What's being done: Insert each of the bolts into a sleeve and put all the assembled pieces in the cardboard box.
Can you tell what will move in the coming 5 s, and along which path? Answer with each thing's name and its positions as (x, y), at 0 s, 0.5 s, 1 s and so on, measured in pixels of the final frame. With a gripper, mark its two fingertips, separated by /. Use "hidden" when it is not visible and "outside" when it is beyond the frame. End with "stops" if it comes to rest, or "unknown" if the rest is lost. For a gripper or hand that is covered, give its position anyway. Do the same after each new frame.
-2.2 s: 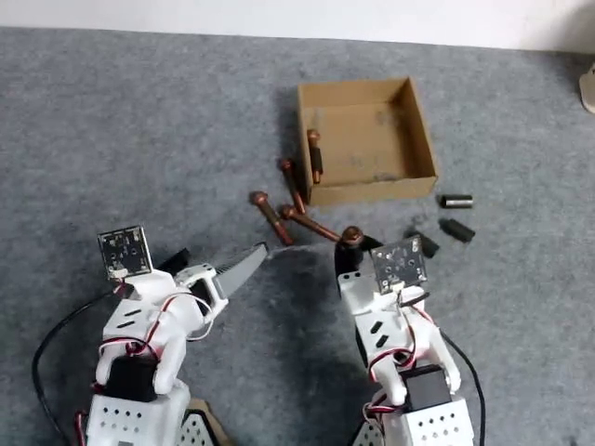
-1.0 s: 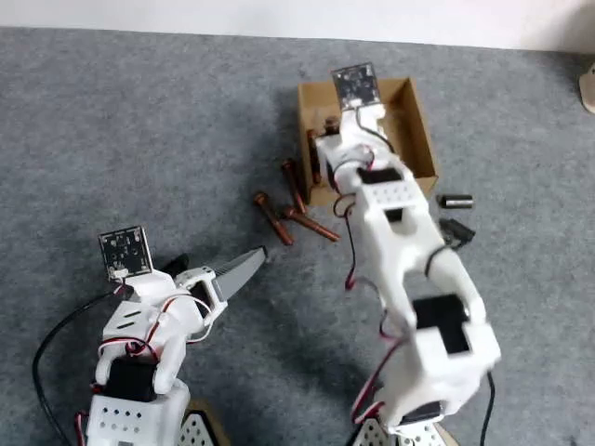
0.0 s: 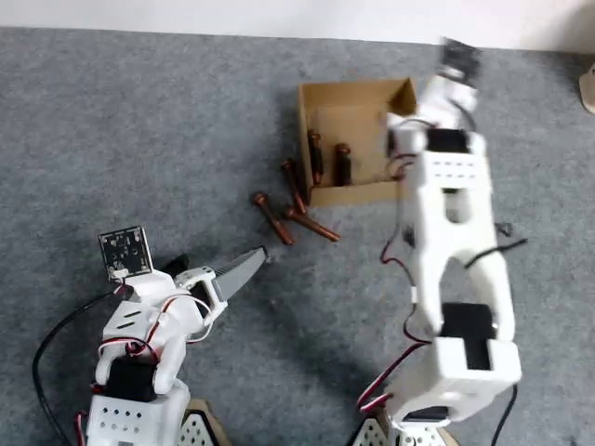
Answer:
cardboard box: (365, 142) (365, 142) (365, 142) (365, 142) (365, 142) (365, 142) (365, 142) (363, 146) (354, 167) stops
copper bolt with black sleeve: (343, 167) (330, 169) (330, 169) (331, 169) (331, 169) (331, 169) (331, 169) (327, 169) (314, 175) stops
copper bolt: (293, 185) (293, 185) (293, 185) (293, 185) (293, 185) (293, 185) (293, 185) (292, 186) (264, 194) stops
dark metal sleeve: (456, 201) (456, 201) (456, 201) (456, 201) (456, 201) hidden hidden hidden hidden hidden (395, 308)
right gripper: (395, 153)/(428, 156) (458, 171)/(491, 172) (453, 198)/(483, 194) (451, 202)/(482, 197) (450, 205)/(481, 200) (442, 198)/(470, 203) (437, 197)/(462, 203) (430, 205)/(448, 215) (402, 255)/(419, 259) (394, 282)/(412, 286) (386, 305)/(404, 309)

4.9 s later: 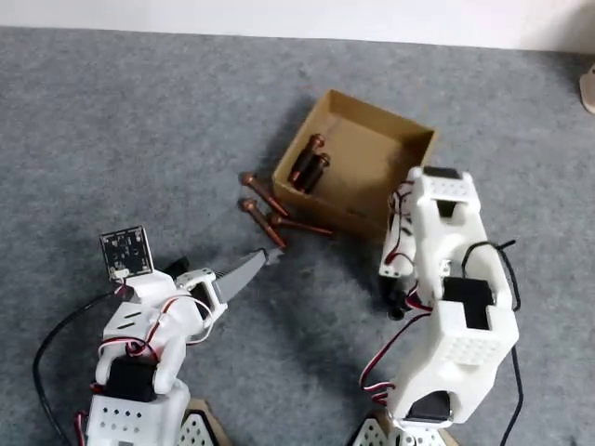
copper bolt: (262, 223) (262, 223) (262, 223) (262, 223) (258, 227) (254, 231) (250, 235) (242, 237) (233, 227) (235, 199) (263, 188)
dark metal sleeve: (396, 307) (389, 312) (389, 312) (389, 312) (388, 313) (388, 313) (388, 313) (383, 316) hidden (365, 192) (343, 209)
left gripper: (185, 257)/(264, 250) (187, 263)/(267, 258) (189, 255)/(265, 244) (172, 253)/(225, 238) (193, 247)/(234, 234) (215, 240)/(242, 230) (236, 234)/(251, 226) (231, 234)/(245, 227) (223, 222)/(238, 218) (228, 191)/(244, 190) (256, 178)/(274, 176)
right gripper: (388, 304)/(405, 308) (380, 309)/(398, 313) (380, 309)/(398, 313) (380, 309)/(398, 313) (380, 310)/(398, 313) (380, 310)/(397, 314) (379, 310)/(397, 314) (373, 307)/(392, 310) (364, 272)/(384, 271) (354, 188)/(375, 186) (332, 204)/(352, 199)

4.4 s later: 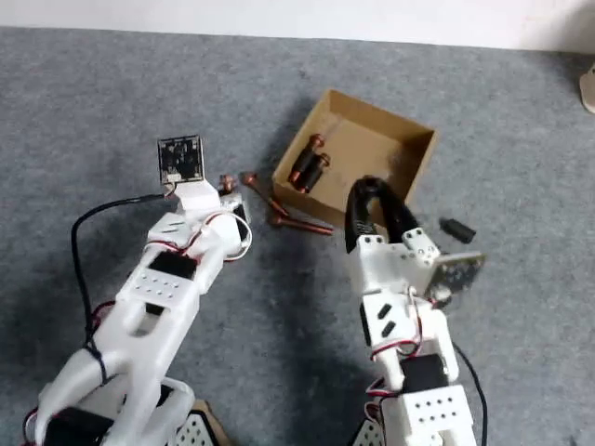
copper bolt: (230, 202) (258, 190) (285, 179) (287, 190) (286, 192) (288, 201) (312, 209) (335, 216) (347, 210) (350, 193) (355, 190)
dark metal sleeve: (369, 189) (348, 205) (326, 222) (317, 229) (304, 236) (306, 234) (322, 229) (338, 223) (347, 211) (350, 195) (354, 191)
left gripper: (222, 194)/(238, 192) (250, 181)/(268, 178) (278, 167)/(298, 164) (278, 178)/(300, 174) (275, 180)/(298, 176) (268, 190)/(294, 187) (251, 205)/(293, 209) (234, 220)/(292, 230) (217, 229)/(280, 237) (199, 235)/(261, 235) (199, 235)/(261, 235)
right gripper: (359, 185)/(379, 183) (337, 201)/(356, 197) (315, 217)/(334, 210) (306, 224)/(325, 215) (293, 231)/(311, 221) (295, 229)/(314, 219) (312, 223)/(332, 215) (328, 216)/(349, 212) (336, 203)/(357, 201) (338, 186)/(360, 186) (345, 186)/(366, 192)

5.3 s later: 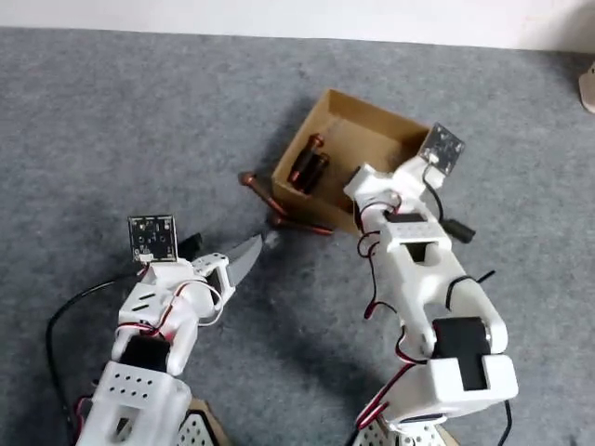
dark metal sleeve: (457, 230) hidden hidden (457, 230) hidden hidden hidden hidden hidden (371, 282) (369, 284)
dark metal sleeve: hidden hidden (422, 243) (422, 243) (422, 243) (422, 243) (422, 243) (419, 246) (400, 254) (378, 263) (369, 267)
left gripper: (199, 235)/(261, 235) (199, 235)/(261, 235) (199, 235)/(261, 235) (199, 235)/(261, 235) (199, 235)/(261, 235) (199, 235)/(261, 235) (199, 235)/(261, 235) (199, 235)/(261, 235) (196, 229)/(258, 224) (191, 221)/(253, 209) (191, 230)/(244, 210)
right gripper: (350, 186)/(369, 195) (397, 195)/(420, 205) (437, 206)/(464, 216) (444, 228)/(475, 223) (445, 238)/(474, 221) (439, 243)/(471, 224) (437, 247)/(465, 228) (436, 249)/(456, 235) (409, 261)/(427, 252) (375, 276)/(394, 272) (360, 285)/(378, 282)

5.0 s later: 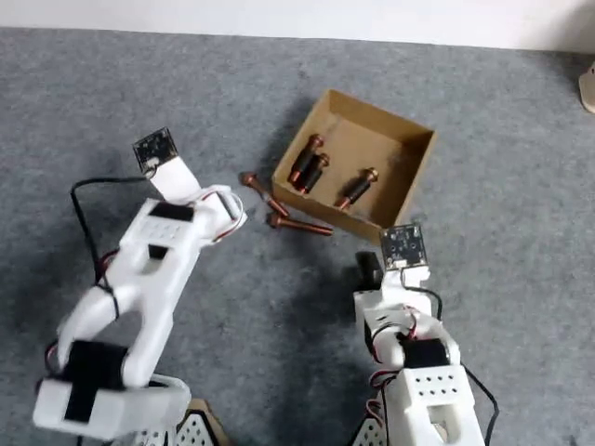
copper bolt: (264, 194) (264, 194) (265, 195) (265, 196) (265, 196) (255, 201) (240, 211) (255, 213) (260, 192) (262, 176) (263, 177)
copper bolt: (300, 225) (300, 225) (300, 227) (299, 229) (299, 229) (291, 231) (262, 238) stops
dark metal sleeve: (369, 284) (368, 284) (368, 284) (368, 284) (364, 283) (364, 284) (364, 288) (357, 284) (318, 272) (296, 258) (295, 256)
left gripper: (191, 230)/(244, 210) (201, 220)/(248, 197) (232, 216)/(267, 196) (235, 217)/(273, 198) (240, 218)/(269, 194) (239, 208)/(256, 195) (231, 204)/(247, 202) (247, 203)/(264, 201) (254, 182)/(271, 178) (256, 167)/(275, 160) (257, 167)/(276, 160)
right gripper: (360, 285)/(378, 282) (359, 285)/(378, 282) (359, 285)/(377, 282) (359, 285)/(377, 282) (355, 286)/(375, 282) (355, 287)/(374, 283) (355, 290)/(374, 286) (348, 285)/(368, 281) (307, 276)/(327, 267) (285, 262)/(305, 251) (285, 259)/(305, 248)

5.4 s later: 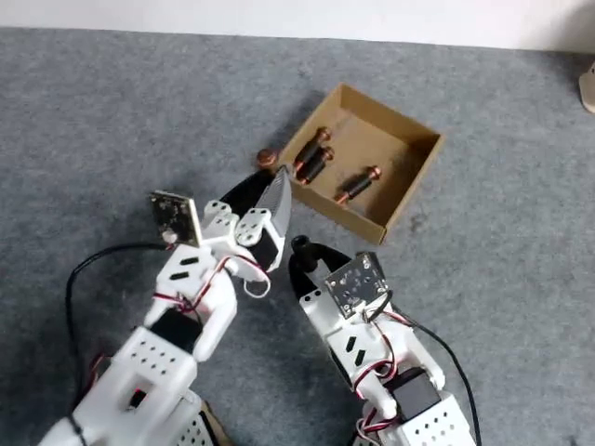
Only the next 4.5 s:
copper bolt: (272, 181) (290, 203) (287, 205) (287, 206) (294, 215) (301, 228) (332, 236) (339, 237) (348, 234) (362, 212)
dark metal sleeve: (304, 254) (304, 254) (307, 253) (310, 252) (310, 252) (313, 250) (334, 252) (339, 252) (347, 250) (361, 225)
left gripper: (266, 172)/(285, 167) (283, 195)/(302, 192) (280, 196)/(300, 192) (278, 197)/(299, 193) (286, 205)/(306, 202) (292, 219)/(313, 216) (288, 221)/(337, 239) (205, 235)/(255, 232) (184, 233)/(230, 227) (183, 231)/(231, 226)
right gripper: (294, 256)/(314, 246) (294, 256)/(314, 246) (297, 255)/(317, 245) (299, 254)/(319, 243) (300, 255)/(319, 245) (303, 250)/(322, 241) (323, 243)/(345, 236) (328, 241)/(351, 235) (337, 238)/(359, 234) (350, 216)/(371, 212)

